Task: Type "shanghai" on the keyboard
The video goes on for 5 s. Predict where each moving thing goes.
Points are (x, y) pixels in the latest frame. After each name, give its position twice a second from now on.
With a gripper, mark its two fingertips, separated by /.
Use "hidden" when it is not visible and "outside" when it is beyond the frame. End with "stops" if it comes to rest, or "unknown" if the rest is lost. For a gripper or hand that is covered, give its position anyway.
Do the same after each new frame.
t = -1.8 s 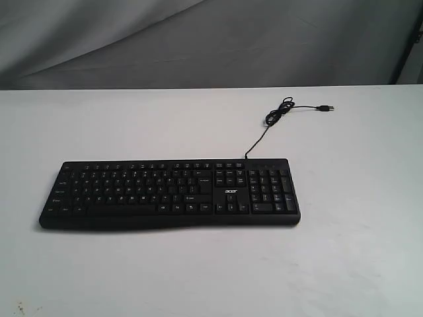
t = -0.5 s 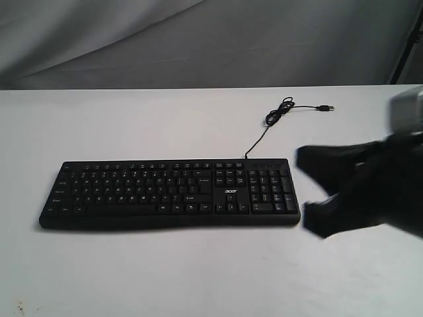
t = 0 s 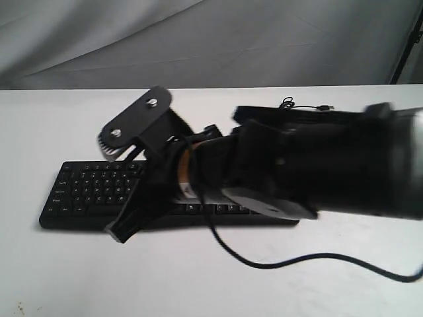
robot's right gripper: (138, 179)/(138, 179) (86, 170)/(86, 170) (68, 195)/(68, 195) (70, 171)/(70, 171) (80, 186)/(80, 186) (80, 187)/(80, 187) (110, 180)/(110, 180) (127, 182)/(127, 182) (127, 185)/(127, 185) (127, 185)/(127, 185) (125, 188)/(125, 188)

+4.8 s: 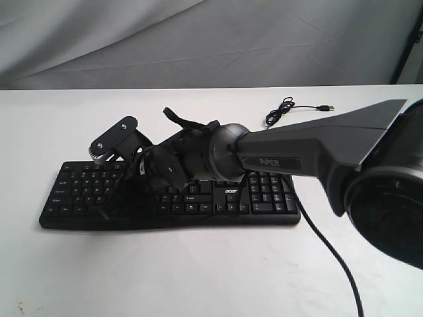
robot's right gripper: (126, 185)/(126, 185) (125, 188)/(125, 188) (77, 168)/(77, 168) (64, 182)/(64, 182) (66, 186)/(66, 186) (69, 190)/(69, 190) (90, 175)/(90, 175) (127, 187)/(127, 187) (127, 195)/(127, 195) (128, 196)/(128, 196) (116, 179)/(116, 179)

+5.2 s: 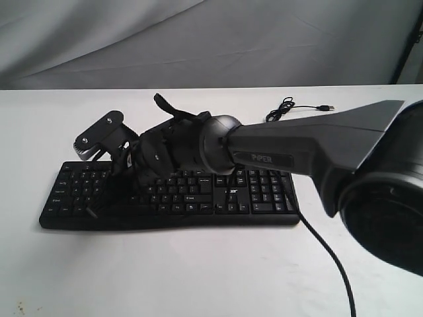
robot's right gripper: (115, 184)/(115, 184) (114, 182)/(114, 182) (114, 187)/(114, 187) (117, 179)/(117, 179) (123, 179)/(123, 179) (127, 188)/(127, 188) (127, 188)/(127, 188) (123, 181)/(123, 181) (74, 179)/(74, 179) (66, 185)/(66, 185) (66, 183)/(66, 183)

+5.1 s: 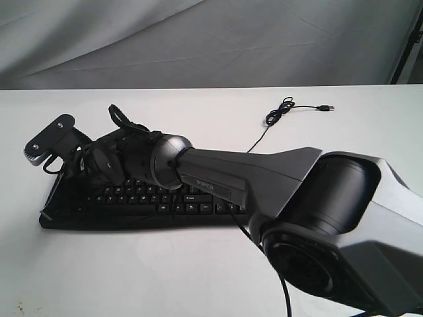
robot's right gripper: (67, 184)/(67, 184) (68, 185)/(68, 185) (123, 169)/(123, 169) (142, 175)/(142, 175) (149, 176)/(149, 176) (149, 177)/(149, 177) (144, 180)/(144, 180) (144, 174)/(144, 174) (181, 157)/(181, 157) (236, 222)/(236, 222) (245, 194)/(245, 194)

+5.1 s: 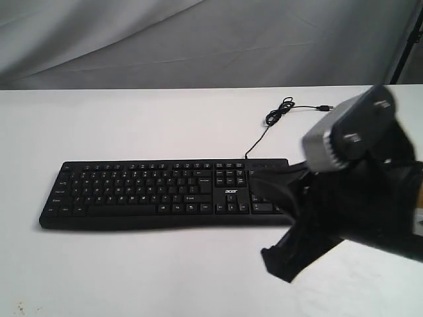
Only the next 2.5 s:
robot's right gripper: (252, 181)/(252, 181) outside outside outside outside outside

